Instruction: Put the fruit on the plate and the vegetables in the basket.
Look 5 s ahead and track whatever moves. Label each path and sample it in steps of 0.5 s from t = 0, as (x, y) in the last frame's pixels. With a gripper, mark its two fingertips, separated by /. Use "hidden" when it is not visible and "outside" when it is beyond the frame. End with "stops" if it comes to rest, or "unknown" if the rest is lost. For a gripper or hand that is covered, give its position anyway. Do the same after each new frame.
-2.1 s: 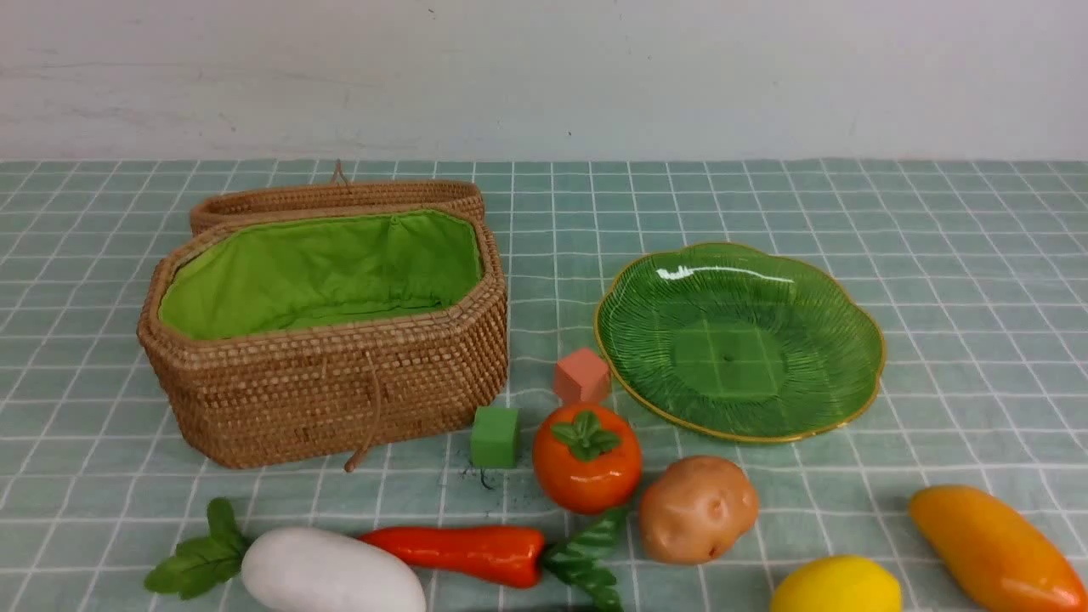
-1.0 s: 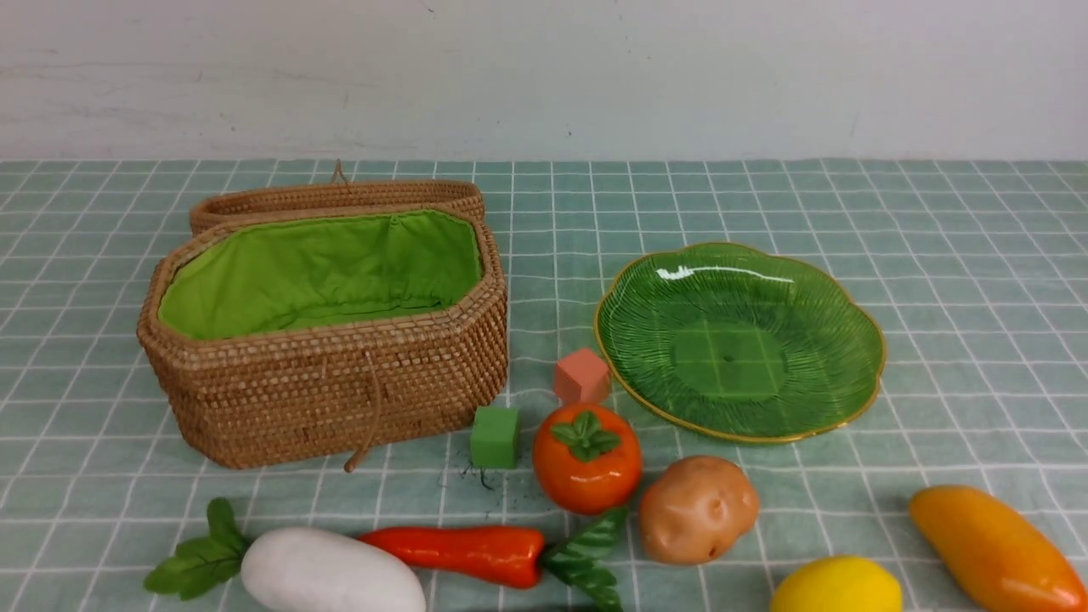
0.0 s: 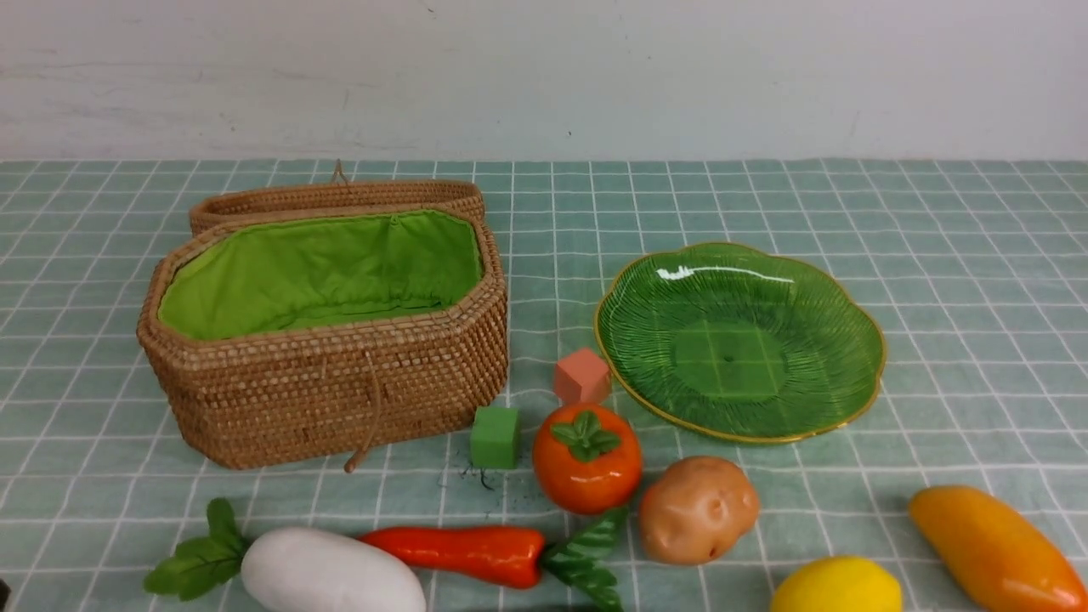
white radish with leaves: (306, 570) (306, 570) (306, 570) (306, 570) (306, 570) (306, 570) (308, 573) (315, 586) (308, 592) (278, 563) (218, 478)
robot's left gripper: outside outside outside (243, 356)/(287, 377) outside (333, 486)/(354, 572) (316, 492)/(336, 594) (337, 546)/outside (321, 565)/outside (278, 561)/outside (219, 439)/(258, 512)

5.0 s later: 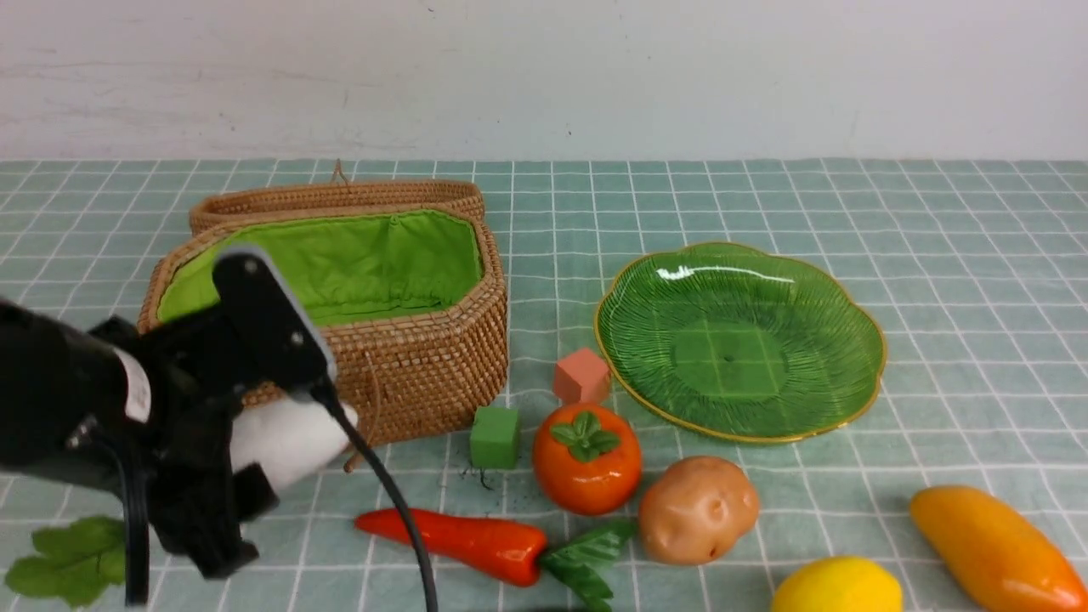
white radish with leaves: (218, 478) (259, 265) (319, 252) (323, 257) hidden hidden (347, 323) stops
purple eggplant: hidden hidden hidden hidden hidden hidden hidden hidden hidden (377, 411) (312, 192)
robot's left gripper: (219, 439)/(258, 512) (269, 144)/(305, 216) (328, 208)/(356, 272) (324, 210)/(365, 280) (305, 216)/(363, 281) (442, 553)/outside outside outside outside (353, 371)/(369, 428) (319, 157)/(343, 210)

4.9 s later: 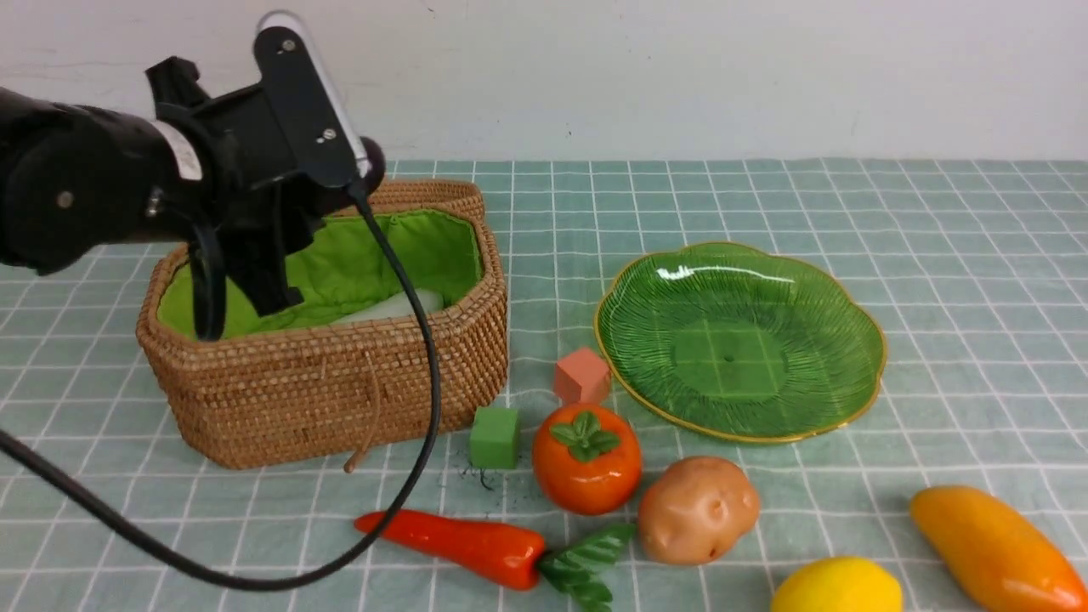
purple eggplant: (292, 184) (354, 220) (362, 251) (371, 282) stops
orange carrot with leaves: (505, 551) (505, 551) (505, 551) (505, 551) (505, 551) (512, 576) (464, 432) (372, 171) (387, 265) (396, 303) (396, 303)
robot's left gripper: (290, 170)/(314, 224) (356, 224)/(378, 271) (344, 235)/(381, 315) (449, 426)/(465, 493) (461, 522)/(468, 593) (467, 584)/outside (440, 474)/(448, 516) (291, 112)/(318, 143) (333, 256)/(368, 302) (259, 178)/(318, 229) (157, 564)/(159, 567)

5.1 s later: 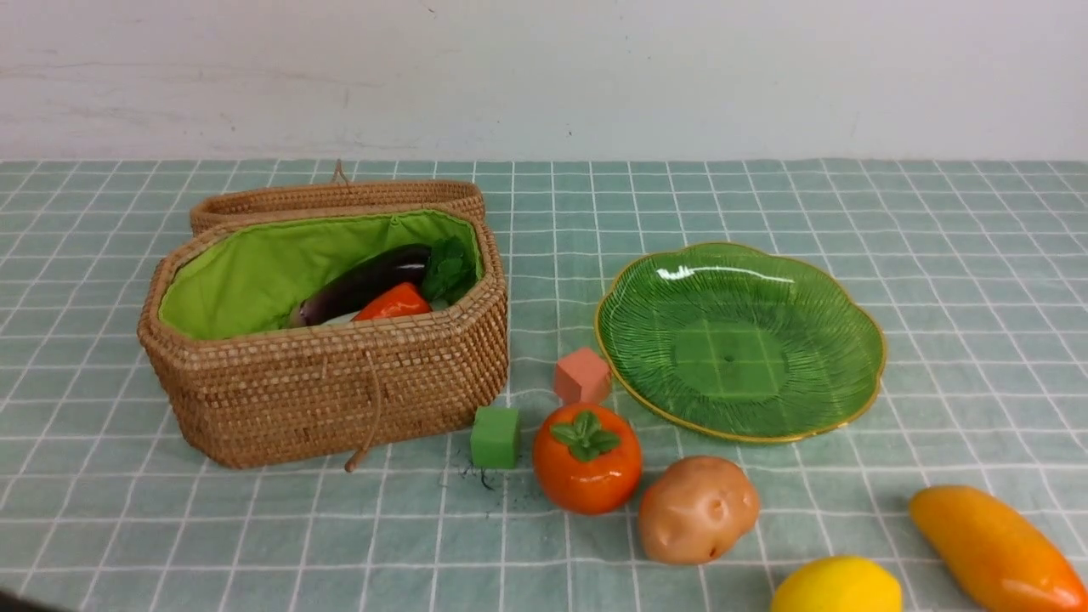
robot's right gripper: outside outside outside outside outside outside outside outside outside (987, 488)/(1055, 470) (947, 545)/(1035, 529)

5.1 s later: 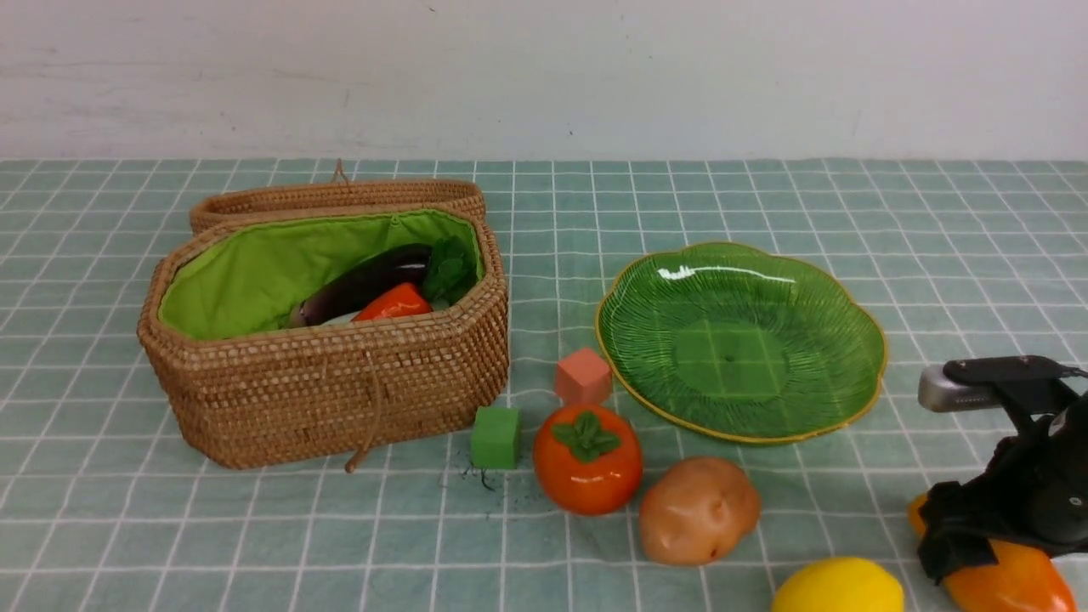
orange mango: (991, 561) (918, 463) (845, 365) (804, 323) (791, 321) (802, 319) stops
robot's right gripper: (936, 570)/(1012, 559) (906, 405)/(982, 405) (783, 265)/(845, 264) (766, 309)/(836, 307) (847, 290)/(925, 281) (894, 548)/(970, 532) outside/(831, 524) outside/(818, 561) outside/(830, 600) outside outside

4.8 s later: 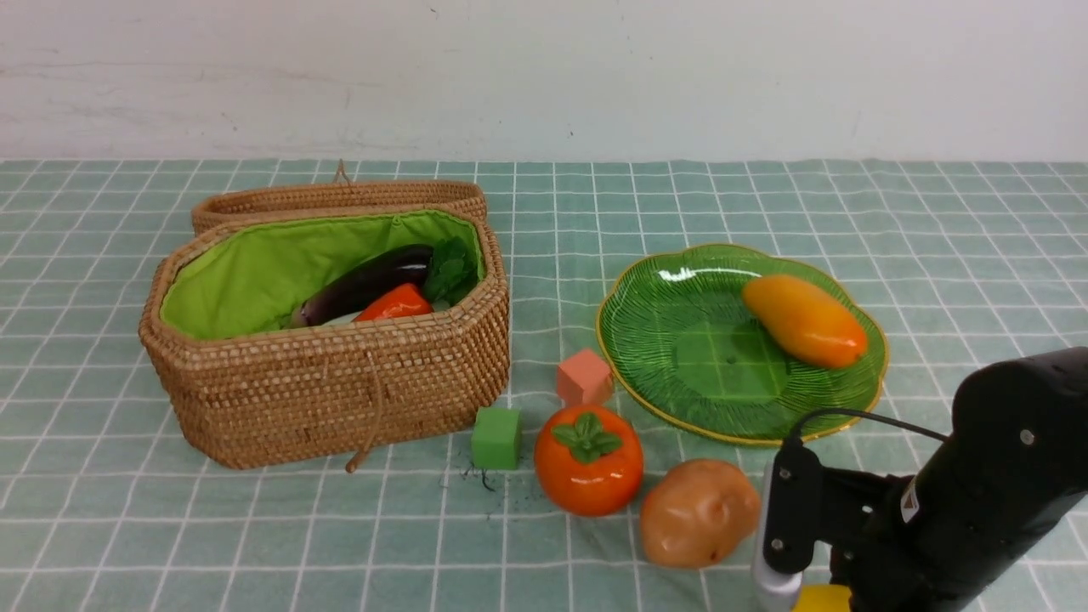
yellow lemon: (840, 609) (840, 609) (840, 609) (840, 609) (840, 609) (840, 609) (840, 609) (844, 608) (844, 571) (788, 318) (750, 332)
robot's right gripper: outside outside outside outside outside outside outside outside outside/(869, 582) (775, 334)/(828, 279) (716, 375)/(768, 337)

